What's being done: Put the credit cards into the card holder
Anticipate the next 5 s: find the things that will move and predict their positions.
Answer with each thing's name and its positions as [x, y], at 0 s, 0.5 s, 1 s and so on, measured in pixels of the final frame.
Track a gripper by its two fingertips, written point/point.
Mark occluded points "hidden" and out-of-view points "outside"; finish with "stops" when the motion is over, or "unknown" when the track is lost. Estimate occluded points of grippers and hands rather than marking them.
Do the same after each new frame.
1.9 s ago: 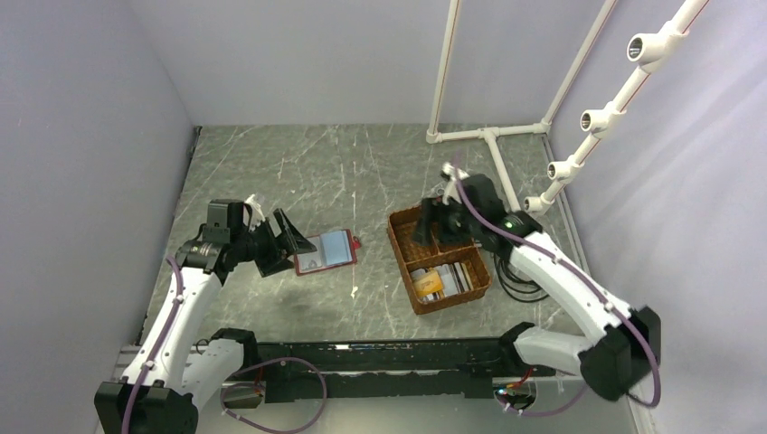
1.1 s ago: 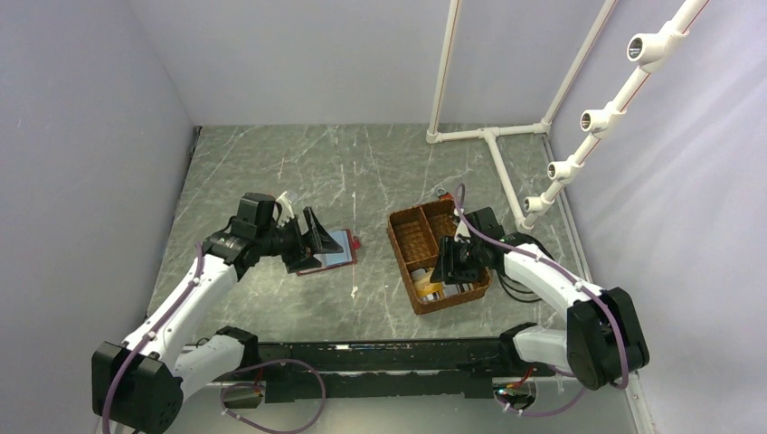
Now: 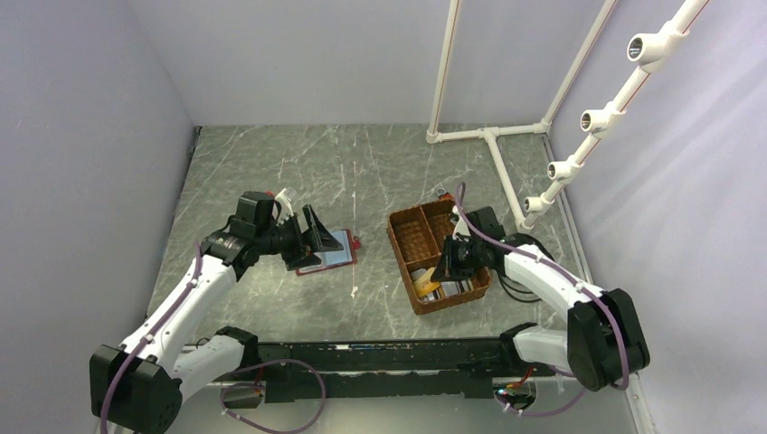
orange credit card: [427, 282] [415, 246] [369, 273] [352, 266] [336, 254] [315, 249] [310, 251] [314, 252] [316, 251] [321, 250] [324, 251]
robot's left gripper: [321, 260]/[342, 246] [335, 246]/[353, 235] [349, 255]/[355, 253] [352, 263]/[354, 263] [355, 269]/[355, 269] [314, 244]/[314, 244] [306, 246]/[306, 246] [309, 248]/[309, 248] [312, 246]/[312, 246] [316, 247]/[316, 247] [319, 249]/[319, 249]
robot's right gripper: [433, 278]/[433, 278] [417, 234]/[417, 234] [371, 263]/[371, 263] [368, 264]/[368, 263] [365, 260]/[365, 259] [344, 236]/[346, 236] [338, 247]/[338, 247] stops

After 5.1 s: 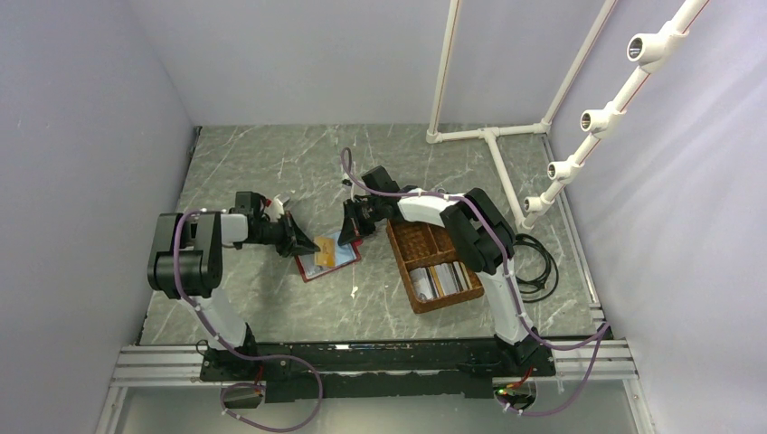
orange credit card: [325, 252] [323, 250] [327, 249] [335, 249] [340, 250] [343, 249] [344, 249] [344, 249] [345, 248] [341, 250] [336, 252]
robot's left gripper: [319, 249]/[319, 249] [317, 249]/[317, 249] [322, 249]/[322, 249] [331, 249]/[331, 249] [329, 256]/[336, 250] [332, 256]/[337, 251] [332, 257]/[340, 251] [339, 254]/[339, 254] stops
robot's right gripper: [339, 244]/[339, 244] [339, 244]/[339, 244] [345, 247]/[350, 246] [347, 254]/[347, 254] [353, 252]/[357, 251] [357, 252]/[360, 252] [357, 253]/[361, 252] [355, 250]/[359, 249] stops

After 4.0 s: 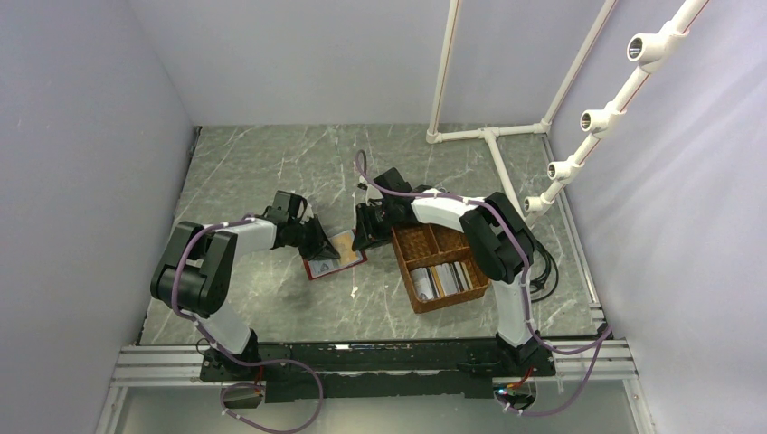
orange credit card: [345, 248] [340, 250] [335, 252] [331, 254] [326, 257] [321, 259] stops
robot's left gripper: [339, 256]/[339, 256] [339, 256]/[339, 256] [339, 256]/[339, 256] [331, 259]/[338, 254] [273, 247]/[297, 231] [307, 255]/[328, 242] [362, 266]/[375, 259] [388, 272]/[398, 268] stops
robot's right gripper: [354, 248]/[359, 248] [354, 250]/[358, 250] [351, 251]/[354, 251] [339, 251]/[344, 251] [321, 259]/[332, 259] [424, 265]/[450, 265] [427, 277]/[443, 282] [417, 284]/[429, 287] [412, 274]/[416, 276] [415, 281]/[427, 284] [412, 276]/[415, 277]

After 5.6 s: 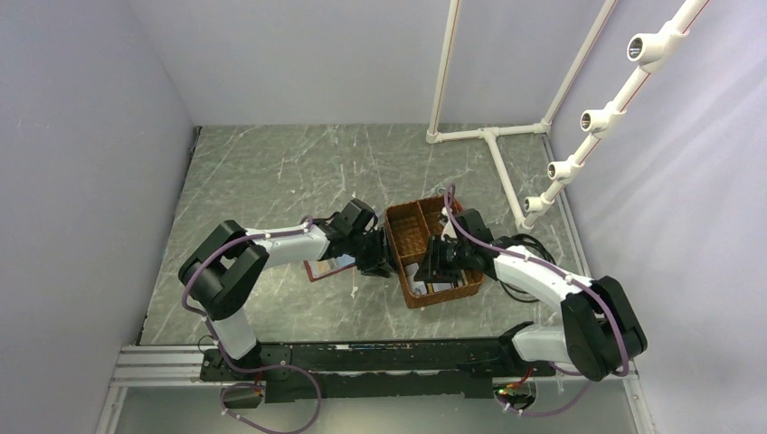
silver credit card: [416, 281] [416, 281] [416, 281] [416, 280] [411, 277] [412, 276] [416, 269] [437, 247] [435, 249] stops
robot's left gripper: [389, 275]/[399, 271] [388, 276]/[398, 272] [389, 276]/[399, 273] [389, 276]/[399, 273] [387, 278]/[398, 275] [389, 278]/[399, 275] [380, 277]/[400, 271] [407, 243]/[425, 237] [425, 245]/[434, 240] [430, 243]/[430, 243] [423, 237]/[423, 237]
robot's right gripper: [415, 278]/[424, 279] [413, 278]/[417, 280] [406, 276]/[409, 277] [411, 278]/[422, 281] [406, 274]/[407, 275] [403, 276]/[408, 277] [422, 271]/[423, 271] [443, 251]/[443, 251] [438, 254]/[439, 254] [440, 252]/[447, 258] [439, 255]/[443, 259]

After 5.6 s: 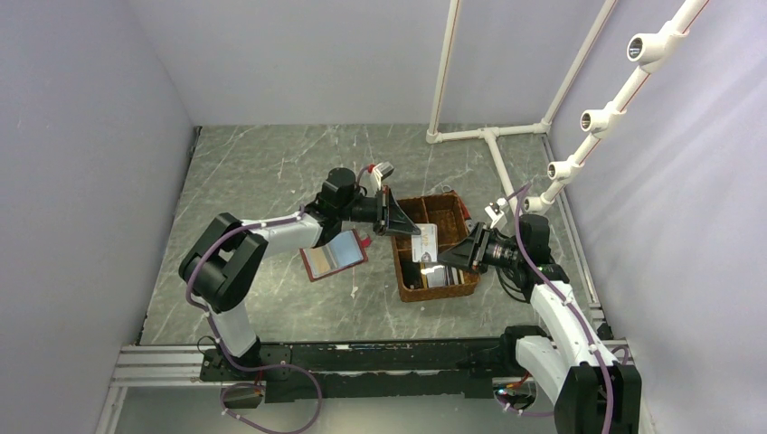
silver credit card: [424, 242] [428, 248] [433, 251] [423, 259] [386, 281] [355, 292] stops
orange credit card: hidden [424, 249] [423, 254] [422, 257] [420, 262] [363, 284] stops
orange credit card: hidden hidden hidden hidden [437, 258] [442, 254] [445, 257] [448, 266] [449, 272] [449, 278] [449, 279]
robot's left gripper: [420, 232]/[420, 232] [423, 237]/[423, 237] [430, 241]/[430, 241] [429, 247]/[432, 244] [428, 250]/[432, 245] [427, 244]/[435, 239] [392, 240]/[411, 232] [334, 281]/[358, 271] [323, 294]/[344, 280] [326, 294]/[345, 280] [331, 291]/[348, 279]
robot's right gripper: [439, 255]/[442, 259] [439, 252]/[441, 255] [438, 255]/[439, 257] [438, 260]/[438, 260] [441, 260]/[441, 260] [449, 258]/[449, 258] [447, 256]/[448, 256] [448, 261]/[467, 266] [382, 266]/[392, 263] [371, 284]/[375, 283] [373, 287]/[375, 287]

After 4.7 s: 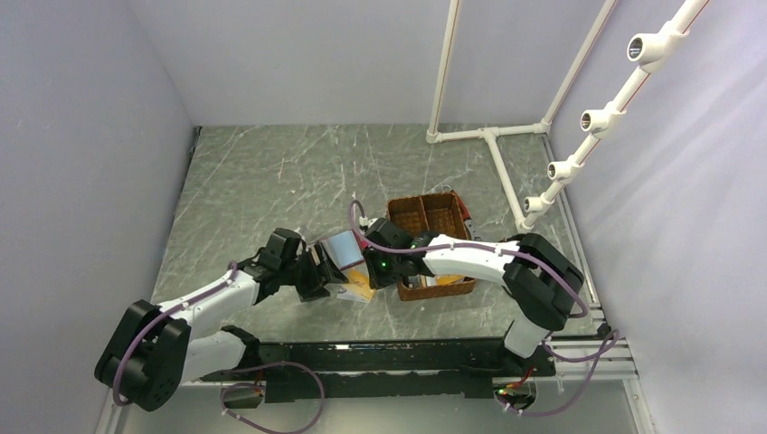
robot's left gripper: [329, 292]/[347, 280] [331, 293]/[350, 280] [340, 293]/[359, 281] [345, 292]/[361, 279] [338, 289]/[357, 275] stops
robot's right gripper: [372, 286]/[375, 284] [371, 286]/[373, 286] [370, 286]/[371, 286] [361, 287]/[361, 287] [372, 284]/[374, 284] [393, 286]/[400, 283] [376, 284]/[378, 283] [370, 283]/[370, 283] [370, 285]/[373, 284] stops

